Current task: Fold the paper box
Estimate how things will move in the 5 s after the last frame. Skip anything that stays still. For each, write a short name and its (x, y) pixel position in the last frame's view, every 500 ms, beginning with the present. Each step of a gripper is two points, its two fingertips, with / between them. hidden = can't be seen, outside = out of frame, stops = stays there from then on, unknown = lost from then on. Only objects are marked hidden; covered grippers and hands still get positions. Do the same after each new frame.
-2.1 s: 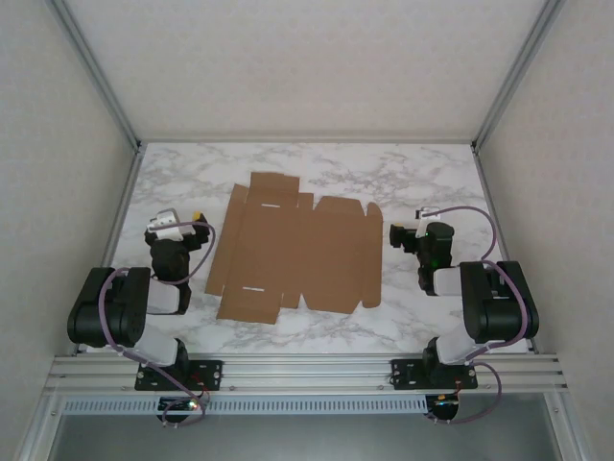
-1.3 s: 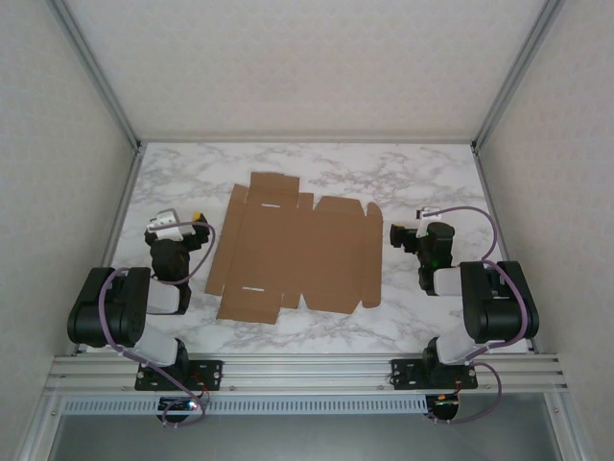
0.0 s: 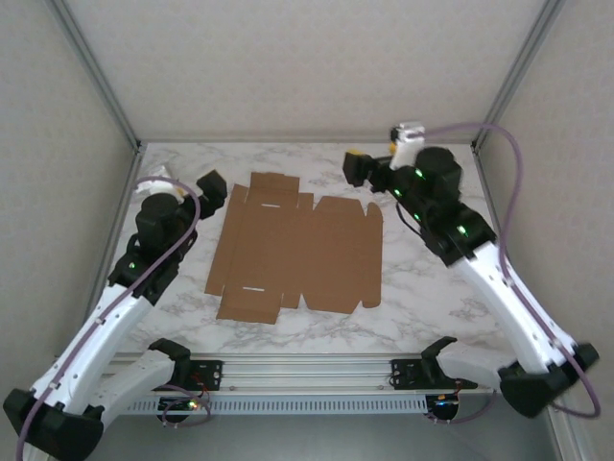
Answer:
brown cardboard box blank: (292, 249) (292, 249) (292, 249) (291, 249) (284, 239) (284, 228) (290, 223) (296, 218) (294, 222) (288, 231) (284, 240)
robot's left gripper: (182, 189)/(213, 173) (198, 228)/(225, 214) (201, 231)/(229, 217) (205, 235)/(231, 221) (205, 239)/(231, 223) (206, 211)/(230, 190) (239, 160)/(249, 132) (249, 161)/(252, 130) (254, 172)/(256, 141) (251, 172)/(257, 142) (239, 199)/(252, 172)
robot's right gripper: (349, 153)/(387, 148) (282, 181)/(303, 167) (284, 188)/(307, 176) (280, 186)/(293, 181) (293, 177)/(296, 176) (335, 161)/(336, 161) (344, 162)/(346, 162) (342, 159)/(346, 156) (336, 163)/(340, 158) (326, 164)/(334, 154) (347, 152)/(362, 152)

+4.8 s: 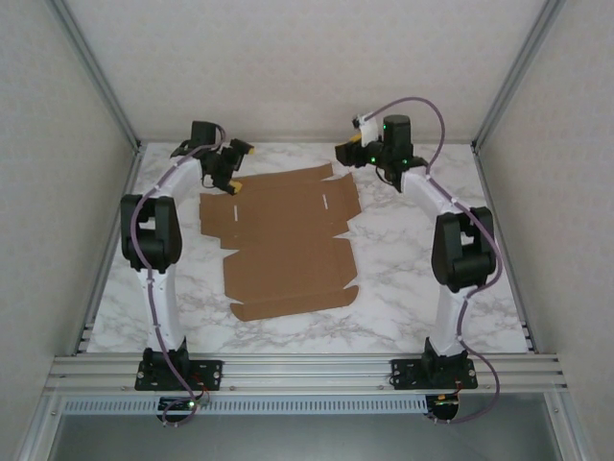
brown cardboard box blank: (284, 240) (284, 240) (283, 241) (285, 230) (286, 223) (287, 227) (273, 231) (272, 230) (280, 223) (287, 221) (289, 225)
robot's left gripper: (241, 183)/(252, 155) (238, 208)/(252, 181) (238, 207)/(252, 180) (240, 187)/(251, 158) (254, 174)/(263, 142) (266, 186)/(273, 165) (269, 173)/(271, 167) (274, 163)/(275, 162) (284, 163)/(285, 160) (298, 166)/(300, 163) (299, 179)/(305, 173)
robot's right gripper: (337, 148)/(350, 142) (344, 184)/(360, 189) (347, 192)/(348, 192) (349, 177)/(349, 177) (345, 173)/(345, 173) (350, 183)/(350, 183) (352, 187)/(356, 185) (359, 181)/(373, 179) (336, 168)/(347, 171) (325, 181)/(342, 179) (322, 190)/(335, 188)

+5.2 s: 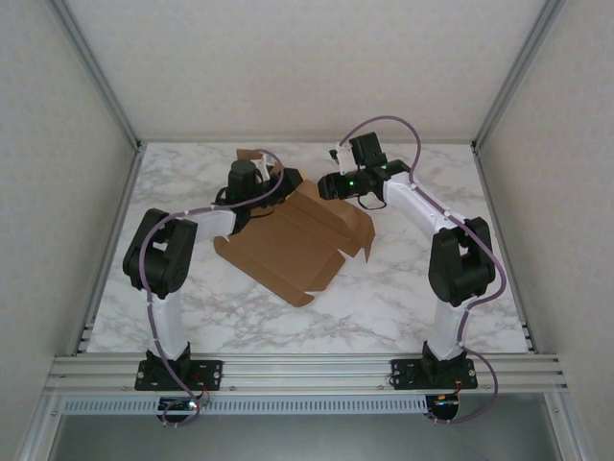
robot's left gripper: (298, 185)/(304, 177) (298, 186)/(301, 182) (295, 180)/(296, 180) (295, 183)/(295, 183) (296, 185)/(296, 185) (288, 183)/(288, 183) (281, 183)/(282, 183) stops
robot's right gripper: (321, 191)/(335, 189) (322, 190)/(333, 188) (338, 183)/(351, 186) (348, 205)/(358, 215) (335, 190)/(343, 199) (332, 181)/(334, 187) (349, 191)/(359, 199) (351, 229)/(351, 229) (347, 209)/(354, 212) (338, 212)/(348, 218) (329, 206)/(336, 211)

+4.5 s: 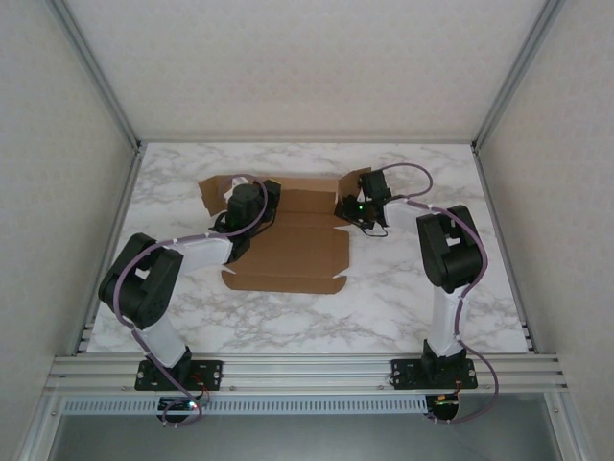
brown cardboard box blank: (286, 230) (286, 230) (286, 230) (285, 230) (284, 230) (284, 230) (284, 230) (281, 232) (274, 234) (268, 233) (265, 228)
robot's left gripper: (278, 185)/(278, 184) (278, 184)/(278, 184) (278, 184)/(278, 183) (277, 184)/(277, 183) (276, 184)/(276, 183) (276, 183)/(276, 183) (276, 183)/(276, 183) (276, 182)/(276, 182) (276, 183)/(276, 183) (273, 178)/(273, 177) (273, 170)/(273, 170)
robot's right gripper: (338, 212)/(349, 218) (329, 206)/(336, 211) (322, 211)/(330, 216) (325, 211)/(335, 216) (338, 211)/(344, 213) (367, 193)/(373, 194) (380, 179)/(384, 180) (353, 198)/(358, 195) (339, 210)/(346, 203) (326, 203)/(333, 197) (326, 208)/(335, 204)

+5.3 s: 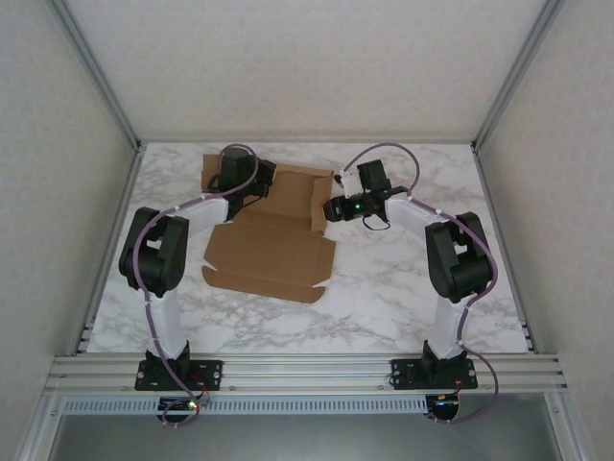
robot's left gripper: (276, 168)/(276, 168) (275, 169)/(275, 169) (276, 177)/(276, 176) (277, 182)/(277, 182) (280, 183)/(280, 183) (281, 184)/(281, 184) (281, 181)/(281, 180) (281, 186)/(281, 185) stops
robot's right gripper: (325, 212)/(336, 209) (323, 210)/(337, 207) (327, 221)/(343, 217) (328, 229)/(343, 221) (327, 232)/(345, 219) (330, 230)/(344, 219) (334, 229)/(349, 215) (332, 233)/(348, 217) (330, 231)/(352, 219) (328, 227)/(348, 218) (333, 217)/(348, 213)

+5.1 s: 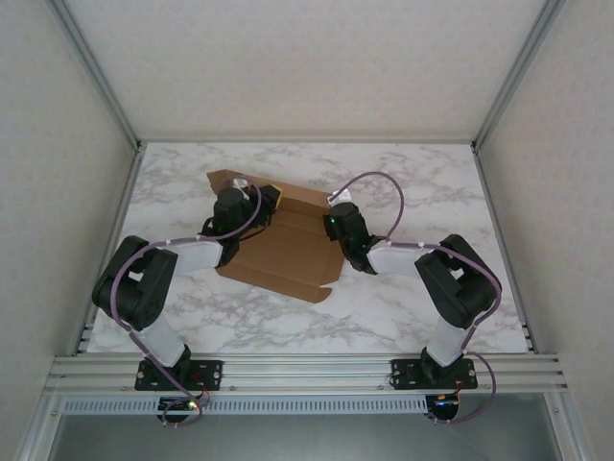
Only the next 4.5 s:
robot's left gripper: (281, 191)/(281, 191) (278, 193)/(278, 192) (278, 195)/(278, 194) (278, 195)/(278, 194) (277, 194)/(277, 194) (273, 190)/(273, 189) (273, 191)/(273, 190) (277, 195)/(277, 194) (281, 203)/(282, 194) (268, 203)/(274, 189)
robot's right gripper: (333, 213)/(346, 210) (330, 210)/(342, 208) (324, 216)/(343, 211) (334, 216)/(349, 213) (339, 208)/(341, 208) (337, 198)/(338, 198) (335, 202)/(339, 202) (326, 214)/(358, 209) (341, 198)/(370, 196) (339, 181)/(366, 184)

